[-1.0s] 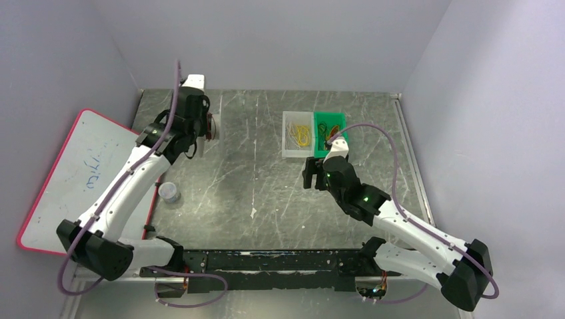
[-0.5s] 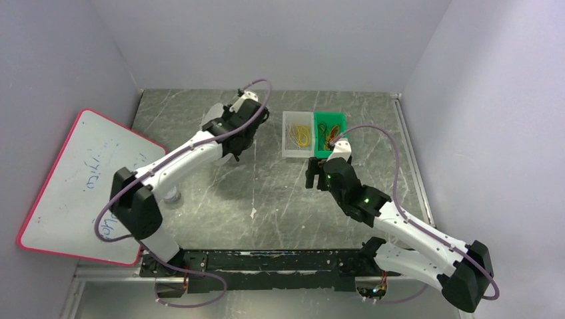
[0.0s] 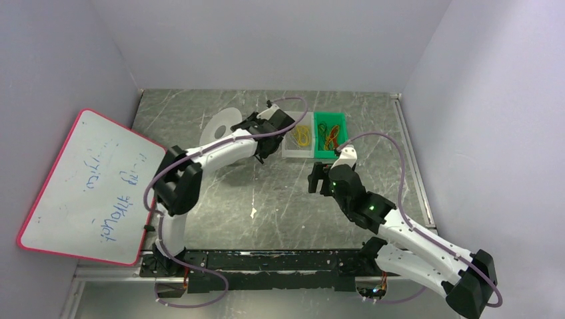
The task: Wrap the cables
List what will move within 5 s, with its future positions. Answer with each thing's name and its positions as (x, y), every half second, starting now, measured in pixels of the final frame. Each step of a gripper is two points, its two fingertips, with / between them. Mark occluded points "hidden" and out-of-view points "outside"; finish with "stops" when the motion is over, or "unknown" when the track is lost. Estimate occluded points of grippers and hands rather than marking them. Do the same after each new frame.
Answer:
robot's left gripper: (234, 128)/(234, 128) (242, 134)/(242, 134) (244, 141)/(247, 145) (243, 142)/(253, 153) (246, 140)/(261, 154) (246, 137)/(265, 149) (247, 127)/(270, 137) (206, 120)/(235, 120) (184, 140)/(213, 135) (203, 146)/(230, 150) (224, 137)/(245, 151)
robot's right gripper: (310, 175)/(331, 175) (308, 181)/(328, 180) (307, 180)/(327, 179) (307, 180)/(328, 179) (307, 181)/(328, 180) (307, 181)/(328, 180) (307, 181)/(328, 180) (305, 182)/(326, 180) (302, 174)/(325, 172) (320, 142)/(347, 150) (327, 136)/(357, 140)

